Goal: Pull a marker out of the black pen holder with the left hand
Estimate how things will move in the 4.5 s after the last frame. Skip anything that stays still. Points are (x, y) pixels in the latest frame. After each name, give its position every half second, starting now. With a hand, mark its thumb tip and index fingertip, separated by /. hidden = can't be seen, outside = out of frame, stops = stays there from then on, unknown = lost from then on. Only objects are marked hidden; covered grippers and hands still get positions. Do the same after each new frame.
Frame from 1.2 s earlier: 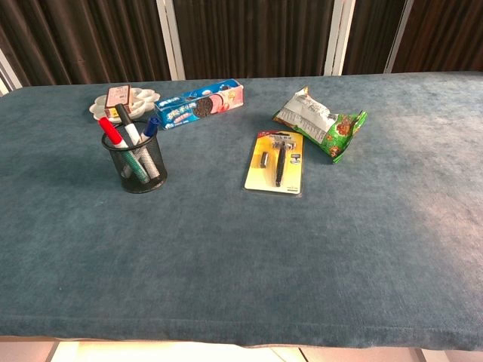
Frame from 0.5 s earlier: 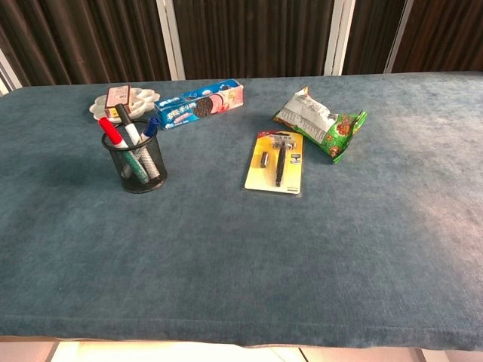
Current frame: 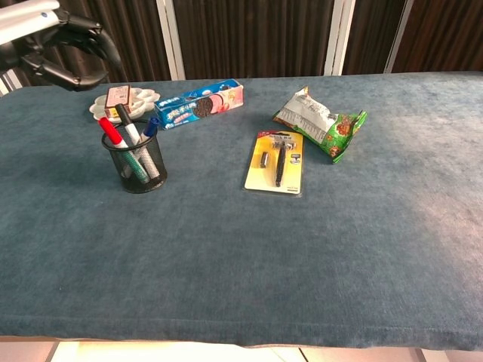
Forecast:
blue-capped white marker: (140, 146) (140, 146) (140, 146) (140, 146) (139, 135) (126, 93) (167, 112) (194, 142) (181, 160) (164, 183)
black-capped white marker: (137, 142) (137, 142) (137, 143) (138, 143) (140, 138) (134, 141) (128, 146) stops
five-fingered robot hand: (106, 73)/(119, 66) (143, 106)/(153, 94) (155, 132)/(163, 117) (155, 132)/(159, 122) (150, 121)/(151, 109) (125, 74)/(124, 59) (165, 100)/(166, 85) (194, 138)/(204, 120) outside outside

